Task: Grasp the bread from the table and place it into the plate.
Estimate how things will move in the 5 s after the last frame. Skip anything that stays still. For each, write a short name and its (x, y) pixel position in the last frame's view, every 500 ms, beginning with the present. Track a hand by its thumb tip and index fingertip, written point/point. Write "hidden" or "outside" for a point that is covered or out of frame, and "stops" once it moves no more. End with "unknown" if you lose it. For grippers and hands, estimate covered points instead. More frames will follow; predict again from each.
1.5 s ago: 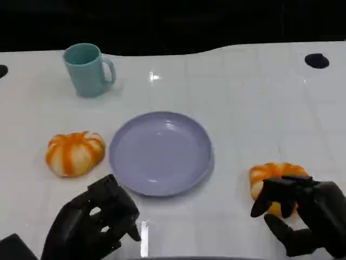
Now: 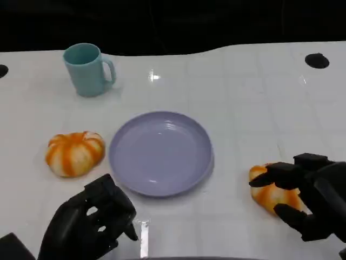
orange-striped ring bread: (278, 188) (278, 188) (278, 188) (278, 188) (272, 183) (276, 164) (237, 150) (199, 136) (181, 143) (168, 156) (161, 164)
left robot hand: (136, 239)/(130, 217) (136, 238)/(131, 216) (137, 236)/(131, 214) (137, 238)/(131, 216) (138, 238)/(132, 216) (139, 238)/(133, 216) (141, 240)/(135, 218) (142, 242)/(137, 221) (144, 242)/(139, 221) (146, 241)/(141, 221) (147, 241)/(142, 220)
right robot hand: (276, 208)/(250, 184) (282, 218)/(255, 174) (289, 228)/(260, 165) (288, 224)/(262, 172) (273, 205)/(256, 170) (279, 185)/(263, 155) (240, 172)/(224, 141) (201, 159)/(186, 127) (183, 155)/(167, 118) (171, 154)/(154, 111) (170, 159)/(152, 111)

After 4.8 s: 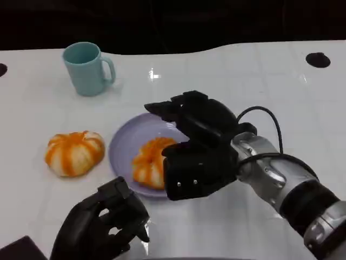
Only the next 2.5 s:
left robot hand: (148, 241)/(142, 220) (147, 241)/(141, 220) (146, 240)/(141, 219) (145, 240)/(139, 219) (145, 240)/(139, 219) (141, 239)/(135, 218)
right robot hand: (163, 153)/(145, 106) (180, 166)/(161, 118) (196, 179)/(176, 130) (225, 187)/(212, 180) (251, 206)/(240, 206) (262, 217)/(252, 216)

